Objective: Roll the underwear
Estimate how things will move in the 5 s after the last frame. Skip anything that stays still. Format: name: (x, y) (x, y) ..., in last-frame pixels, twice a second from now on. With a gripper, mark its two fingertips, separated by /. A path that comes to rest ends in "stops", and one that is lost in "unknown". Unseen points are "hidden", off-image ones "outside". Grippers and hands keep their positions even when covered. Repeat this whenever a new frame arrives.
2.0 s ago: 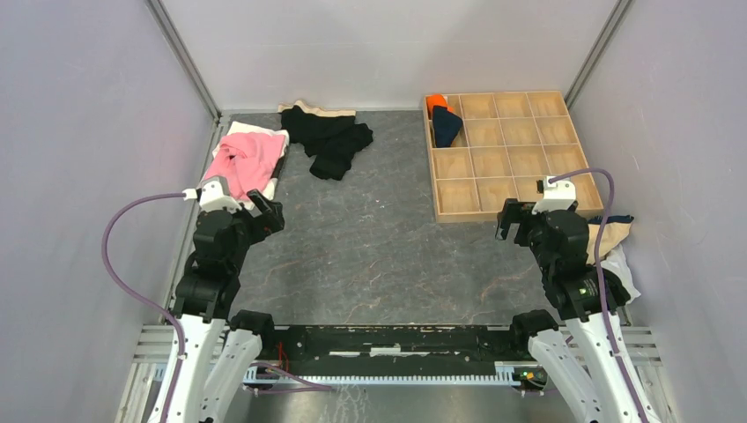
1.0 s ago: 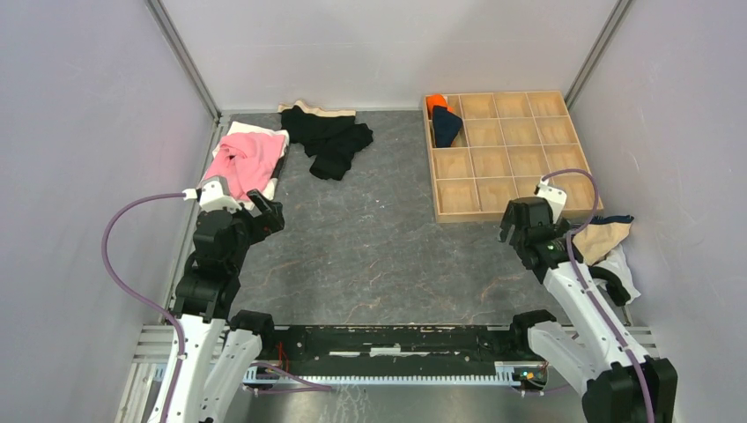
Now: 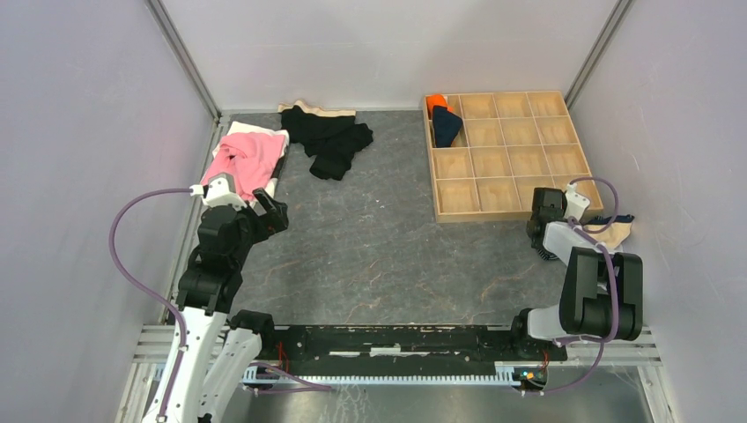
navy striped underwear: (558, 243) (535, 229) (507, 215) (452, 244) (373, 219) (356, 278) (351, 292) stops
beige underwear with navy trim: (602, 238) (567, 248) (528, 259) (514, 282) stops
robot's left gripper: (253, 217)/(283, 205) (253, 217)/(284, 205) (253, 217)/(284, 205) (253, 217)/(283, 205) (249, 217)/(280, 205) (256, 218)/(286, 206) (282, 242)/(302, 228) (304, 268)/(321, 255) (311, 268)/(320, 261) (317, 263)/(317, 263) (317, 263)/(317, 263)
robot's right gripper: (553, 247)/(553, 247) (533, 240)/(533, 240) (511, 208)/(511, 208) (458, 221)/(458, 221) (371, 212)/(371, 212) (424, 306)/(442, 287) (387, 270)/(403, 253) (359, 257)/(377, 243) (346, 254)/(364, 242) (325, 247)/(341, 238) (333, 247)/(333, 247)

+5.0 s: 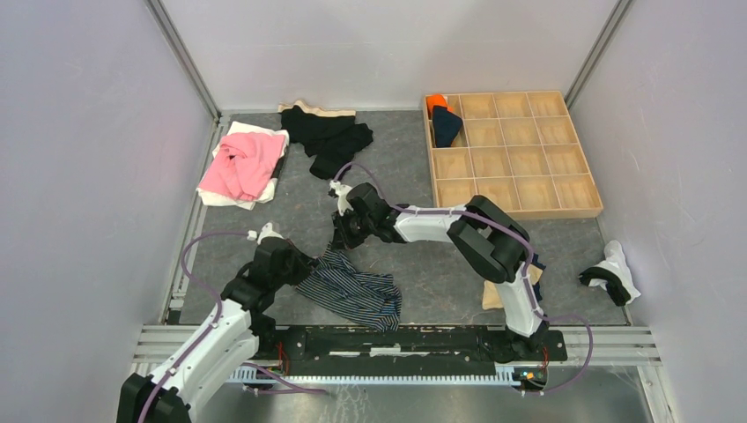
navy striped underwear: (351, 291) (347, 252) (339, 222) (348, 245) (354, 245) (358, 231) (358, 225) (357, 225) (358, 235) (358, 246) (358, 254)
robot's left gripper: (317, 262)/(317, 262) (303, 223)/(303, 223) (282, 195)/(282, 195) (268, 209)/(268, 209) (308, 204)/(308, 204) (317, 179)/(317, 179) (308, 168)/(326, 169) (307, 179)/(326, 176) (306, 227)/(326, 221) (303, 229)/(325, 223) (316, 233)/(327, 230)
robot's right gripper: (333, 247)/(333, 247) (366, 199)/(366, 199) (399, 192)/(399, 192) (411, 231)/(411, 231) (417, 222)/(417, 222) (421, 199)/(421, 199) (424, 190)/(437, 185) (404, 218)/(412, 212) (406, 255)/(412, 249) (388, 303)/(397, 293) (406, 262)/(419, 253)

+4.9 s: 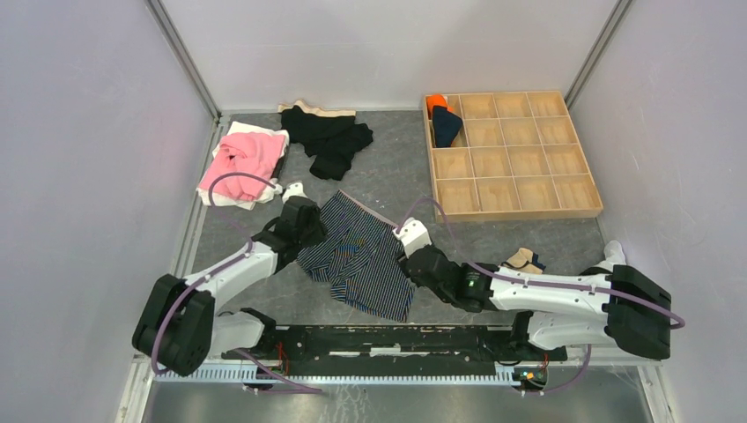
navy striped underwear: (358, 255) (358, 252) (361, 241) (359, 239) (357, 238) (357, 238) (356, 237) stops
robot's left gripper: (315, 232)/(325, 229) (322, 221)/(333, 218) (326, 202)/(343, 199) (312, 182)/(342, 178) (346, 257)/(376, 268) (353, 268)/(381, 284) (357, 276)/(384, 293) (357, 276)/(383, 294) (358, 277)/(383, 294) (360, 280)/(386, 299) (368, 289)/(387, 306)
robot's right gripper: (404, 264)/(417, 254) (414, 269)/(426, 261) (423, 265)/(442, 257) (425, 245)/(445, 244) (421, 251)/(437, 254) (417, 246)/(428, 249) (416, 243)/(426, 247) (417, 251)/(427, 256) (411, 245)/(420, 250) stops

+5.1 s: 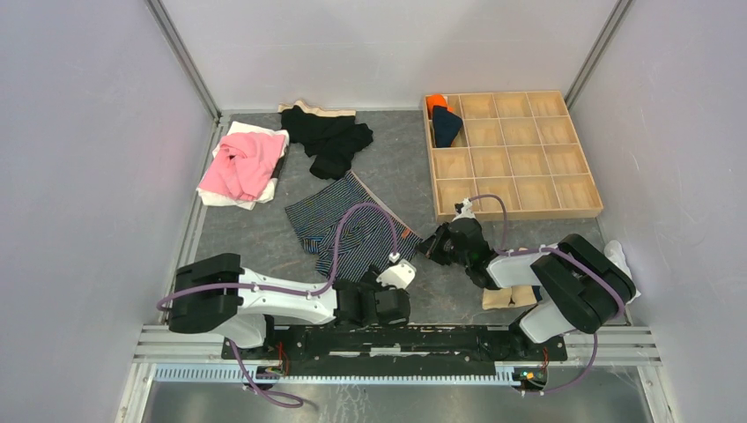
navy striped underwear: (353, 233) (354, 233) (355, 233) (356, 233) (358, 234) (364, 237) (384, 246) (398, 248) (399, 249) (396, 247) (395, 244)
robot's left gripper: (368, 290)/(387, 306) (378, 292)/(390, 302) (379, 295)/(390, 303) (380, 301)/(387, 306) (388, 304)/(388, 304) (389, 306)/(389, 306) (419, 319)/(419, 319) (437, 311)/(437, 311) (400, 264)/(400, 264) (377, 250)/(377, 250) (363, 239)/(363, 239)
robot's right gripper: (416, 247)/(416, 247) (418, 248)/(418, 248) (419, 248)/(419, 248) (420, 248)/(420, 248) (422, 247)/(422, 247) (429, 243)/(429, 243) (450, 248)/(450, 248) (456, 229)/(456, 229) (439, 220)/(439, 220) (424, 207)/(424, 207) (415, 199)/(415, 199)

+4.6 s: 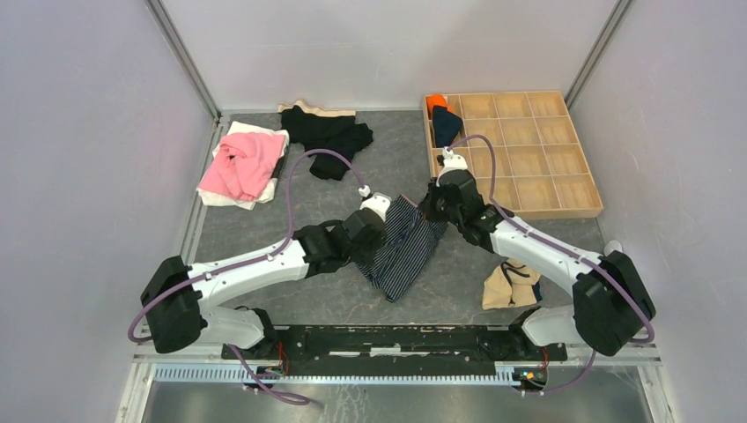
navy striped underwear: (396, 245) (395, 244) (394, 243) (394, 243) (394, 243) (393, 243) (392, 243) (389, 245) (383, 252) stops
robot's left gripper: (372, 249)/(372, 249) (361, 239)/(361, 239) (355, 238)/(355, 238) (351, 236)/(351, 236) (343, 232)/(350, 235) (345, 229)/(357, 233) (395, 269)/(396, 270) (383, 280)/(384, 280) (380, 292)/(381, 292) (388, 289)/(394, 292) (356, 257)/(370, 260)
robot's right gripper: (421, 204)/(421, 204) (413, 198)/(413, 198) (408, 198)/(408, 198) (405, 201)/(405, 201) (399, 203)/(405, 202) (408, 202)/(422, 199) (428, 221)/(430, 220) (431, 229)/(434, 228) (424, 242)/(425, 241) (406, 221)/(408, 220) (400, 208)/(407, 205)

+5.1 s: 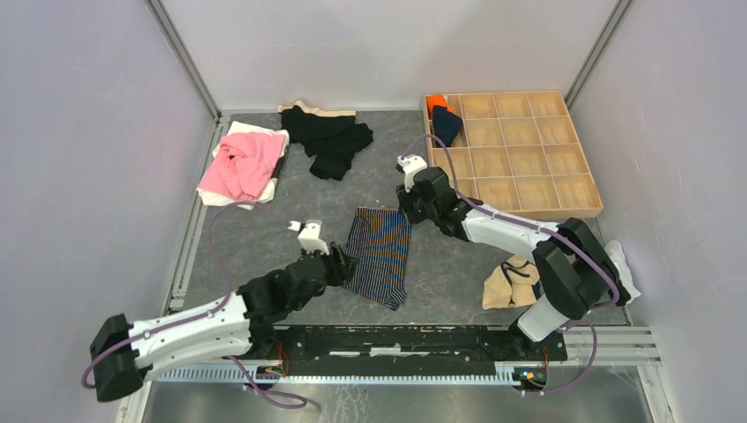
robot's left gripper: (343, 258)/(358, 259) (315, 270)/(342, 267) (324, 274)/(346, 271) (337, 283)/(354, 280) (341, 282)/(354, 280) (346, 280)/(355, 278) (351, 279)/(351, 279) (355, 280)/(355, 280) stops
robot's right gripper: (399, 211)/(406, 208) (401, 256)/(404, 255) (411, 245)/(413, 243) (401, 245)/(404, 243) (403, 247)/(405, 245) (404, 248)/(406, 246) (399, 250)/(403, 247) (358, 214)/(367, 210) (354, 215)/(365, 210) (352, 214)/(364, 208) (358, 209)/(363, 207)

